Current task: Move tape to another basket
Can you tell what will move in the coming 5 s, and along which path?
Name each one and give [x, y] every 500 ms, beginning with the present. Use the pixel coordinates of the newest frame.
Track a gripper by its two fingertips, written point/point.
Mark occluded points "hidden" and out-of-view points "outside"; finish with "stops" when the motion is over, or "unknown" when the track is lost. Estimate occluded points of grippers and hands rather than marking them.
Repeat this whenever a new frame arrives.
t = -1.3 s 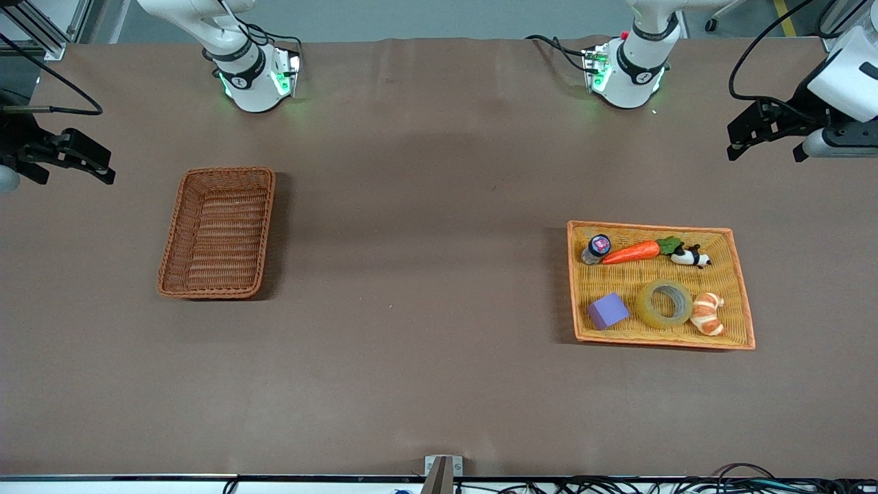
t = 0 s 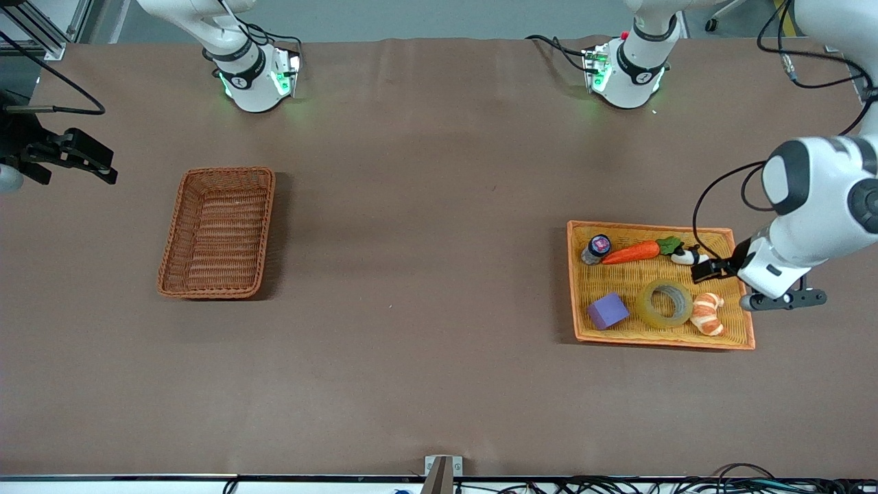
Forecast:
yellowish tape roll: [664, 303] [664, 303] [665, 305] [666, 306] [593, 281] [490, 252] [459, 252] [427, 252] [410, 252] stops
robot's left gripper: [696, 280]/[737, 276] [672, 300]/[701, 293] [672, 298]/[686, 294] [699, 304]/[707, 302] [620, 286]/[630, 285] [466, 232]/[475, 231] [427, 242]/[435, 241] [418, 248]/[432, 246] [459, 263]/[504, 260] [603, 245]/[658, 236] [721, 200]/[782, 194]
robot's right gripper: [51, 179]/[112, 178] [51, 179]/[112, 178] [51, 178]/[112, 178] [51, 178]/[112, 178] [52, 179]/[113, 178] [53, 179]/[113, 178] [52, 179]/[113, 178] [61, 186]/[121, 183] [163, 219]/[217, 211] [329, 250]/[371, 244] [370, 256]/[407, 251]

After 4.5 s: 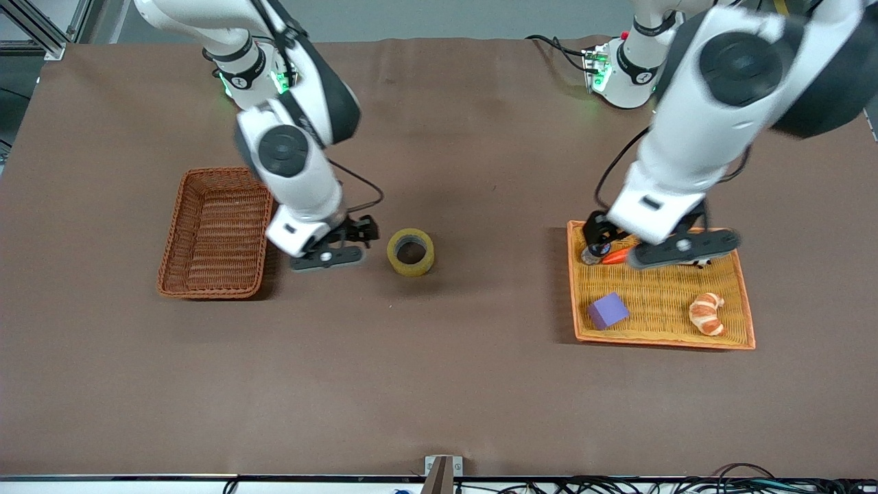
yellowish tape roll: [410, 252] [410, 252] [410, 252] [391, 249] [326, 239] [261, 229] [218, 223] [223, 225] stops
robot's left gripper: [597, 249]/[652, 240] [717, 202]/[778, 195] [737, 191]/[799, 189] [751, 175]/[815, 175] [755, 167]/[818, 167] [752, 168]/[815, 168] [750, 169]/[813, 170] [751, 173]/[814, 173] stops
robot's right gripper: [323, 250]/[366, 244] [370, 255]/[406, 250] [370, 261]/[404, 257] [382, 261]/[395, 260] [368, 254]/[377, 254] [217, 242]/[228, 242] [188, 222]/[198, 222] [194, 227]/[202, 226] [202, 231]/[214, 230] [143, 228]/[184, 226] [58, 185]/[110, 188]

